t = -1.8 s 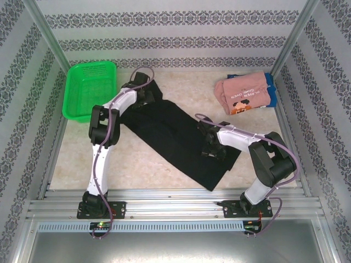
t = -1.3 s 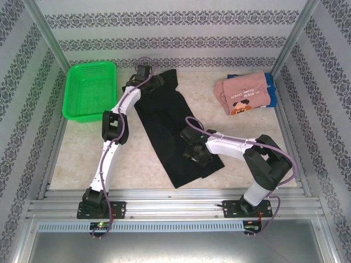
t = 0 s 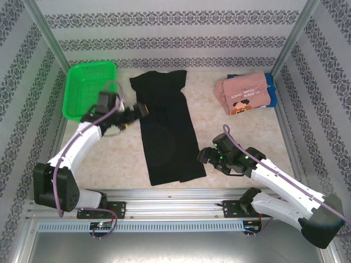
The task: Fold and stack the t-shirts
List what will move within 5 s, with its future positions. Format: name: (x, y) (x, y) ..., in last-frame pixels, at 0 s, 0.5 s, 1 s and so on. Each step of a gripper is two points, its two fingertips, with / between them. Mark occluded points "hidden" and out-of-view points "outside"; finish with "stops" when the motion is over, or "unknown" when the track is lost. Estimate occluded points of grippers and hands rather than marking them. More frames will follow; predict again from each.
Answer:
black t-shirt: (166, 126) (166, 126) (166, 126) (166, 126) (166, 126) (166, 126) (164, 127) (163, 130) (163, 123) (163, 116) (162, 114)
robot's left gripper: (134, 120)/(146, 112) (135, 171)/(146, 163) (147, 180)/(158, 174) (151, 181)/(160, 177) (155, 178)/(157, 177) (155, 178)/(157, 177) (153, 177)/(153, 177) (144, 181)/(144, 181) (141, 150)/(141, 150) (142, 120)/(142, 120) (141, 114)/(145, 108)
robot's right gripper: (201, 158)/(216, 165) (197, 163)/(210, 169) (198, 168)/(210, 173) (199, 169)/(210, 174) (200, 171)/(209, 174) (192, 173)/(201, 175) (193, 172)/(194, 173) (191, 180)/(192, 181) (187, 142)/(188, 143) (179, 116)/(179, 117) (178, 109)/(185, 112)

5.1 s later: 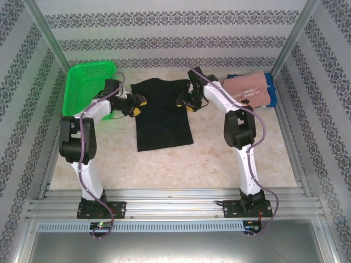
black t-shirt: (162, 113) (162, 113) (162, 114) (162, 115) (162, 117) (162, 123) (163, 129) (162, 126) (162, 121) stops
robot's left gripper: (141, 110)/(146, 103) (135, 142)/(142, 133) (139, 153)/(145, 144) (144, 144)/(145, 142) (141, 144)/(141, 144) (132, 163)/(132, 163) (134, 141)/(134, 141) (131, 120)/(131, 120) (134, 108)/(134, 108) (134, 90)/(139, 81) (147, 106)/(154, 98)
robot's right gripper: (179, 106)/(187, 109) (190, 132)/(201, 136) (184, 139)/(193, 143) (185, 138)/(189, 140) (187, 142)/(187, 142) (190, 161)/(190, 162) (191, 132)/(191, 132) (182, 110)/(182, 110) (181, 103)/(181, 104) (186, 95)/(196, 100) (191, 115)/(204, 121)

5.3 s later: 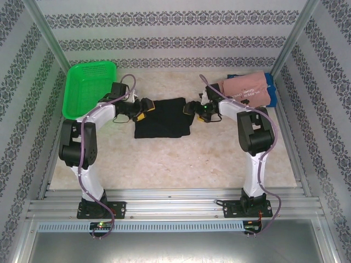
black t-shirt: (163, 118) (162, 119) (167, 116) (181, 109) (210, 96) (229, 90) (238, 88) (244, 87) (248, 87) stops
pink printed t-shirt: (243, 93) (243, 93) (243, 93) (243, 93) (243, 93) (243, 93) (245, 92) (247, 91) (250, 90) stops
robot's left gripper: (146, 115)/(154, 108) (145, 124)/(154, 117) (145, 118)/(153, 112) (129, 86)/(139, 80) (128, 82)/(141, 75) (124, 82)/(138, 74) (123, 87)/(138, 79) (119, 87)/(134, 80) (118, 87)/(134, 80) (115, 92)/(133, 86) (108, 122)/(127, 120)
robot's right gripper: (185, 112)/(197, 118) (172, 111)/(184, 116) (175, 119)/(180, 119) (189, 105)/(190, 105) (224, 82)/(225, 82) (244, 76)/(246, 76) (257, 81)/(258, 81) (266, 82)/(267, 82) (263, 74)/(278, 77) (235, 76)/(254, 78) (227, 130)/(245, 133)

